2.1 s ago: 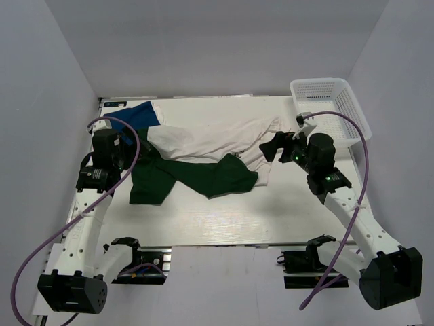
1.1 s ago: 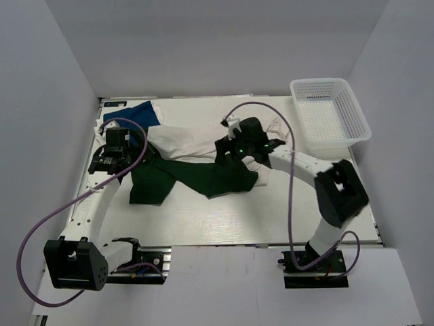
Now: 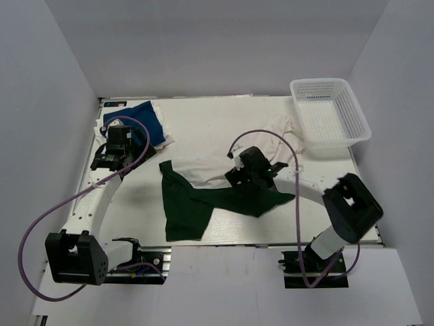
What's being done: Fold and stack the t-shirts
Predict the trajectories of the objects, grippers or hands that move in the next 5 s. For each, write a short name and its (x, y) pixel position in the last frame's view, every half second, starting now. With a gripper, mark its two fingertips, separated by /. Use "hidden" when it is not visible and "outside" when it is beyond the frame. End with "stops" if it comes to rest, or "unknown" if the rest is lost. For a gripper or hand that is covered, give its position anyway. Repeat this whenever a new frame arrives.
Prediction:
stack of folded blue and white shirts: (134, 129) (134, 129) (134, 129) (132, 126) (128, 119) (125, 117) (125, 113) (124, 108) stops
robot's left gripper: (135, 164)/(153, 151) (132, 167)/(147, 151) (125, 158)/(137, 140) (125, 157)/(136, 141) (119, 144)/(128, 130) (114, 159)/(125, 143) (109, 159)/(119, 143) (102, 146)/(112, 131) (114, 164)/(125, 147) (144, 192)/(159, 178) (152, 203)/(168, 190)
robot's right gripper: (235, 189)/(250, 177) (225, 169)/(240, 155) (223, 172)/(238, 158) (222, 167)/(237, 153) (222, 164)/(238, 151) (221, 164)/(235, 151) (219, 163)/(233, 149) (218, 161)/(232, 147) (221, 158)/(237, 147) (256, 173)/(277, 173) (265, 200)/(284, 201)

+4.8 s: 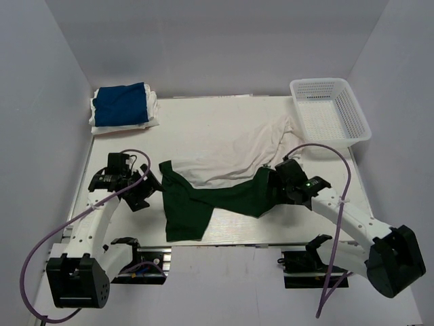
white and green Charlie Brown t-shirt: (229, 180) (229, 179) (228, 171) (227, 165) (227, 165) (226, 165) (226, 162) (218, 154) (209, 147) stops
robot's left gripper: (150, 204)/(166, 190) (153, 192)/(170, 179) (149, 158)/(168, 148) (148, 149)/(168, 141) (175, 141)/(193, 137) (190, 137)/(208, 134) (186, 116)/(203, 114) (162, 108)/(179, 103) (163, 108)/(180, 105) (167, 117)/(185, 113) (159, 208)/(178, 197)
robot's right gripper: (268, 197)/(290, 199) (270, 197)/(270, 197) (238, 134)/(238, 134) (205, 108)/(222, 105) (231, 142)/(249, 140) (242, 177)/(261, 175) (249, 184)/(268, 180) (251, 183)/(270, 179) (252, 175)/(272, 174) (272, 168)/(292, 174) (276, 166)/(295, 174)

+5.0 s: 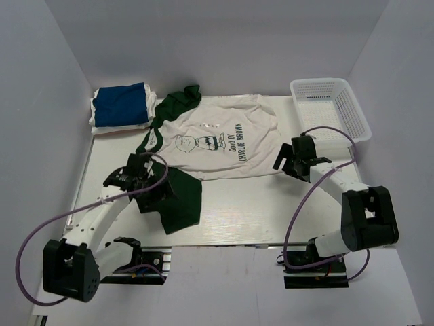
white and green Charlie Brown t-shirt: (209, 147) (209, 147) (209, 146) (217, 145) (224, 158) (223, 140) (213, 118) (198, 116) (211, 139) (219, 97) (209, 91)
robot's left gripper: (159, 208)/(178, 198) (161, 234)/(177, 223) (175, 227)/(175, 227) (174, 186)/(174, 186) (177, 232)/(177, 232) (179, 137)/(179, 137) (117, 20)/(117, 20) outside outside outside (97, 4)/(97, 4)
robot's right gripper: (276, 166)/(295, 174) (273, 170)/(292, 177) (277, 168)/(284, 171) (288, 162)/(288, 162) (299, 210)/(299, 210) (303, 146)/(303, 146) (332, 66)/(332, 66) (361, 47)/(361, 47) (338, 46)/(338, 46) (299, 20)/(299, 20) (306, 32)/(306, 32)

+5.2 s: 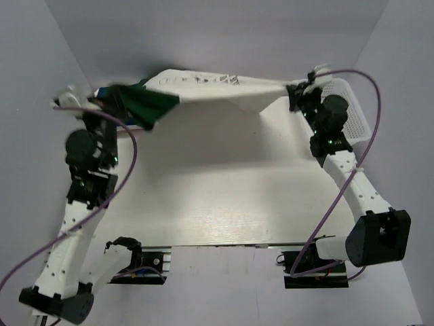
white and green Charlie Brown t-shirt: (203, 92) (217, 148) (217, 151) (216, 160) (214, 170) (214, 176) (214, 175) (216, 171) (217, 164) (217, 158) (217, 158)
robot's left gripper: (117, 83)/(117, 83) (167, 198)/(169, 196) (170, 203)/(187, 192) (184, 169)/(200, 161) (174, 197)/(193, 189) (172, 183)/(191, 175) (175, 147)/(194, 142) (174, 141)/(192, 137) (184, 124)/(201, 121) (194, 129)/(211, 126) (179, 201)/(199, 195)
robot's right gripper: (289, 84)/(289, 84) (285, 167)/(285, 167) (288, 174)/(309, 182) (261, 159)/(278, 162) (263, 171)/(281, 176) (275, 165)/(295, 169) (262, 139)/(281, 140) (256, 127)/(274, 129) (265, 122)/(282, 124) (255, 133)/(273, 132) (289, 187)/(310, 194)

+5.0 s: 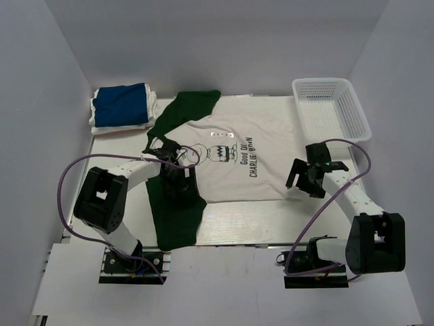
robot's left gripper: (179, 201)/(199, 195) (178, 202)/(197, 195) (178, 204)/(196, 196) (178, 206)/(196, 197) (173, 188)/(194, 182) (176, 154)/(195, 149) (172, 142)/(190, 136) (172, 133)/(190, 128) (155, 178)/(174, 168) (155, 242)/(173, 226) (163, 238)/(168, 234)
robot's right gripper: (289, 187)/(310, 195) (291, 190)/(298, 193) (309, 172)/(309, 172) (308, 197)/(327, 208) (292, 164)/(310, 173) (269, 155)/(288, 157) (267, 142)/(286, 144) (260, 126)/(278, 126) (257, 130)/(276, 130) (263, 147)/(283, 150) (270, 153)/(289, 158)

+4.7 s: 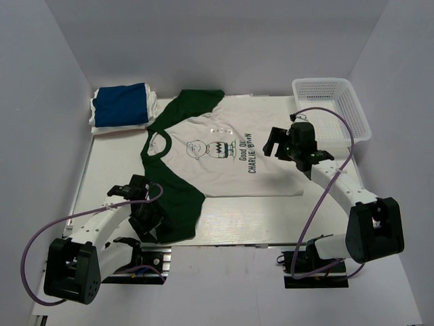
white and green Charlie Brown t-shirt: (217, 155) (217, 155) (217, 155) (217, 155) (217, 164) (218, 158) (218, 148) (219, 142) stops
robot's left gripper: (158, 242)/(173, 229) (167, 230)/(167, 230) (169, 225)/(169, 225) (169, 223)/(169, 223) (168, 234)/(168, 234) (179, 184)/(179, 184) (174, 140)/(174, 140) (170, 127)/(170, 127) (169, 125)/(181, 115) (166, 123)/(181, 113) (167, 149)/(182, 140)
robot's right gripper: (265, 148)/(284, 151) (275, 161)/(294, 167) (285, 187)/(302, 195) (292, 188)/(293, 189) (293, 206)/(293, 206) (288, 182)/(288, 182) (288, 159)/(288, 159) (289, 153)/(289, 153) (280, 148)/(297, 155) (263, 148)/(281, 153) (249, 155)/(266, 159)

